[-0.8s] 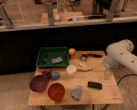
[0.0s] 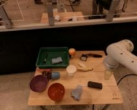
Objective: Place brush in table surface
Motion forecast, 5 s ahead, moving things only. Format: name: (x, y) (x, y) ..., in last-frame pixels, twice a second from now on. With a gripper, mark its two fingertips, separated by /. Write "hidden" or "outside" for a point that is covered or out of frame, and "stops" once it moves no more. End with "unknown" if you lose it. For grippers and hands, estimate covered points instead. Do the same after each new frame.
robot's right gripper: (106, 79)/(102, 63) (106, 79)/(102, 63) (106, 79)/(102, 63) (106, 78)/(102, 63) (101, 68)/(97, 54) (96, 59)/(94, 46) (97, 58)/(94, 46) (96, 57)/(94, 45) (96, 59)/(93, 47) (95, 59)/(92, 48) (92, 60)/(89, 49)

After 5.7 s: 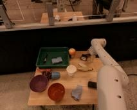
black dish brush: (90, 56) (91, 57) (90, 58) (91, 58) (91, 54) (92, 52) (91, 51) (90, 54) (91, 56) (92, 57) (91, 60)
robot's right gripper: (91, 61)/(87, 51) (89, 60)/(86, 54) (88, 58)/(87, 57) (88, 56)/(87, 56) (87, 53)/(87, 52) (88, 49)/(88, 48) (88, 49)/(87, 48) (87, 52)/(87, 51) (88, 55)/(87, 52) (91, 60)/(87, 51) (91, 62)/(87, 52)

